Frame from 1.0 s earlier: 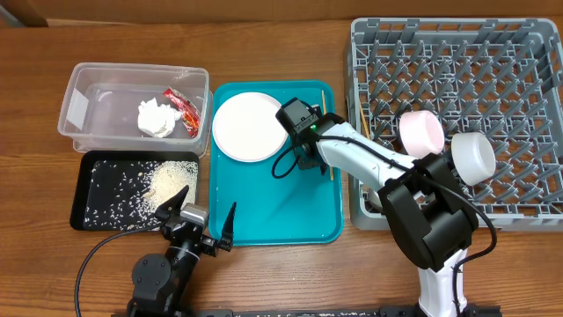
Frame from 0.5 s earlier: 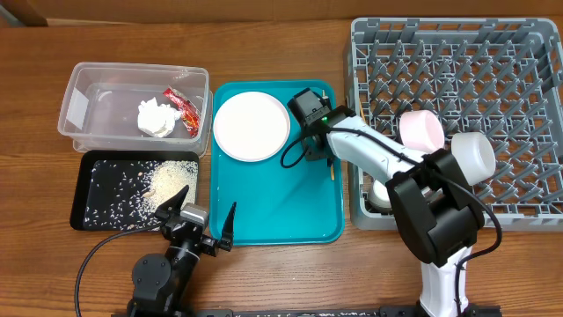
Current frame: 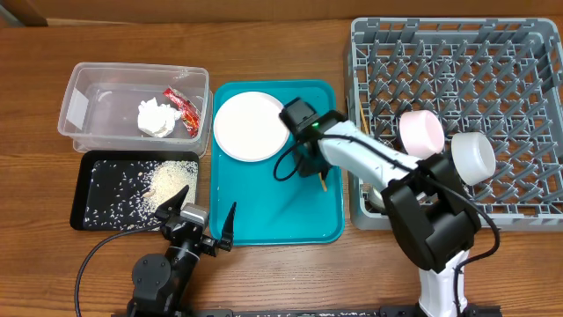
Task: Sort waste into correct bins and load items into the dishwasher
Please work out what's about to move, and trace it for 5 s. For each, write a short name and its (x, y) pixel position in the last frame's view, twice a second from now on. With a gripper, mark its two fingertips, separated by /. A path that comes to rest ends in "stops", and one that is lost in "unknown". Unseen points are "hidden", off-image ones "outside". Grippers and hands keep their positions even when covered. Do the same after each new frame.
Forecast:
wooden chopstick: (311, 148) (319, 115) (369, 123) stops
pale pink plate: (252, 126) (252, 126) (252, 126) (252, 126) (248, 122) (250, 117) (252, 117) (259, 125) (284, 125) (393, 55) (413, 52)
robot's right gripper: (318, 164)/(318, 164) (334, 110)/(334, 110) (356, 129)/(374, 127) (298, 113)/(317, 112) (284, 144)/(299, 146) (275, 148)/(288, 150) (265, 140)/(285, 144) (290, 140)/(295, 142) (310, 129)/(310, 129) (453, 77)/(454, 77) (443, 67)/(443, 67)

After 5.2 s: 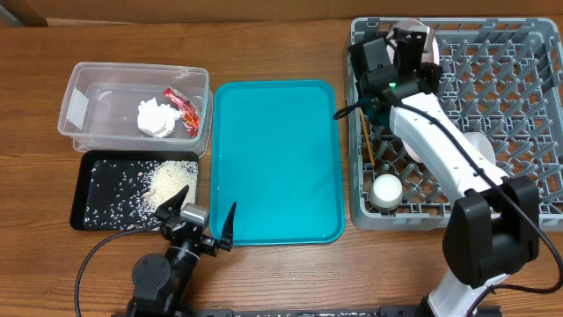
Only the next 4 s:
pale pink plate: (413, 57) (404, 70) stops
robot's right gripper: (429, 73)/(442, 75) (373, 88)/(408, 86) (303, 170)/(352, 143) (402, 137)/(464, 122) (418, 173)/(470, 171) (418, 174)/(463, 175) (413, 176)/(457, 177) stops

